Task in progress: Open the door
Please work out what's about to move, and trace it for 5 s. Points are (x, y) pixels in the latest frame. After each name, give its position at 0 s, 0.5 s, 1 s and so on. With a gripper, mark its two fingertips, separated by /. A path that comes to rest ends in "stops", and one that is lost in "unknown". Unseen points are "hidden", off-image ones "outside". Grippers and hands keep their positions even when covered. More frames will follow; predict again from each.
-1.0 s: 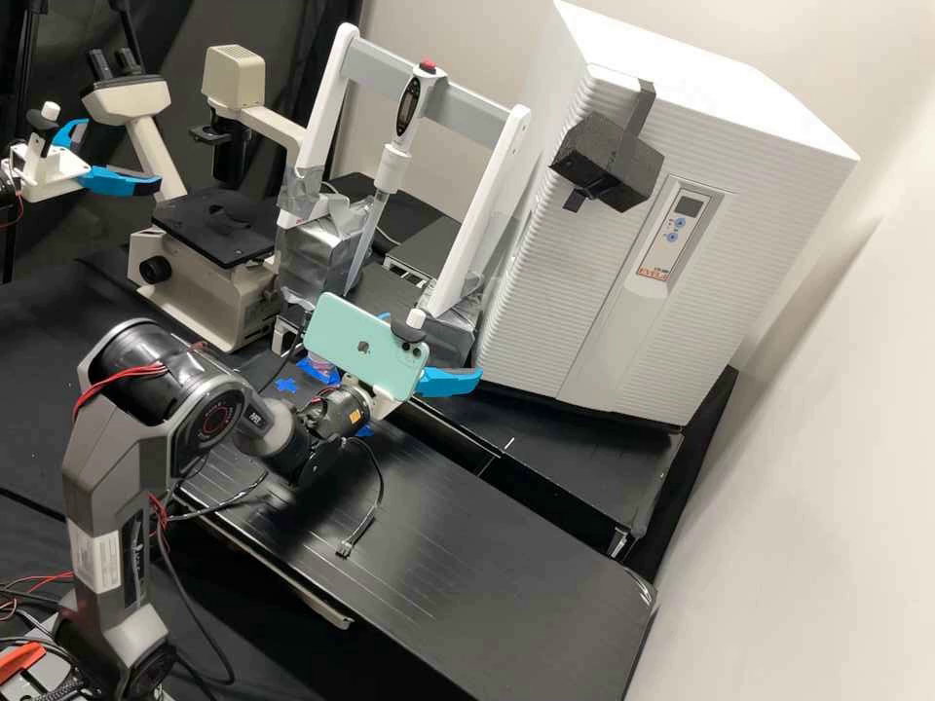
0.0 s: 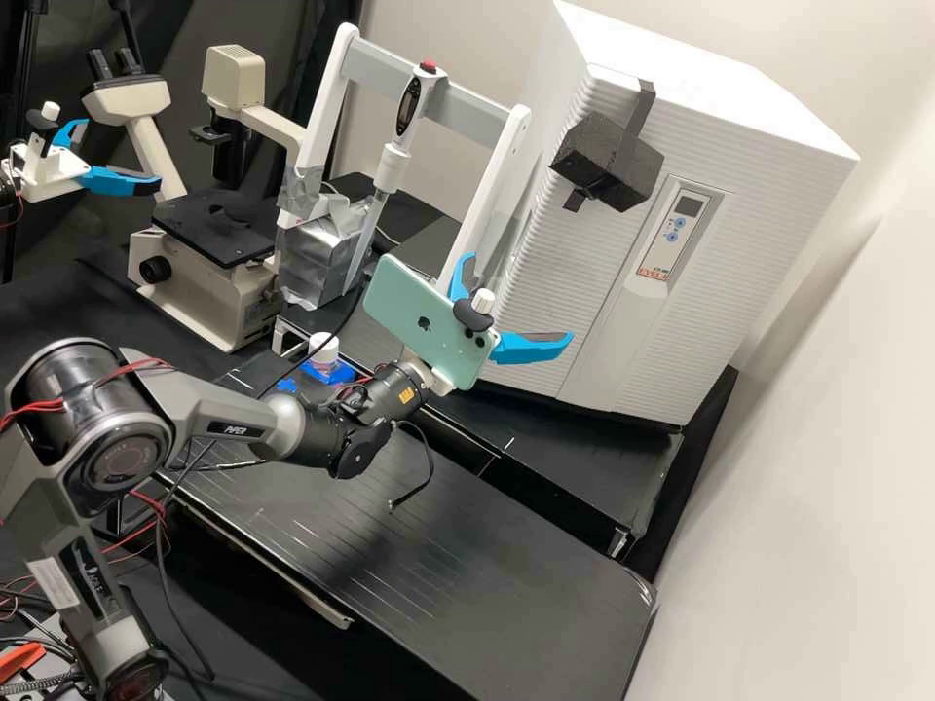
white incubator door: (653, 256) (653, 256) (653, 256) (653, 256) (653, 256) (653, 256) (653, 256) (656, 259) (662, 267) (677, 283) (713, 317)
right gripper: (475, 254)/(571, 336) (505, 225)/(600, 311) (511, 221)/(605, 299) (518, 224)/(601, 292) (525, 227)/(597, 285) (527, 228)/(586, 273) (528, 230)/(574, 262) (533, 240)/(569, 264) (543, 260)/(573, 282) (568, 295)/(591, 315) (616, 380)/(625, 396)

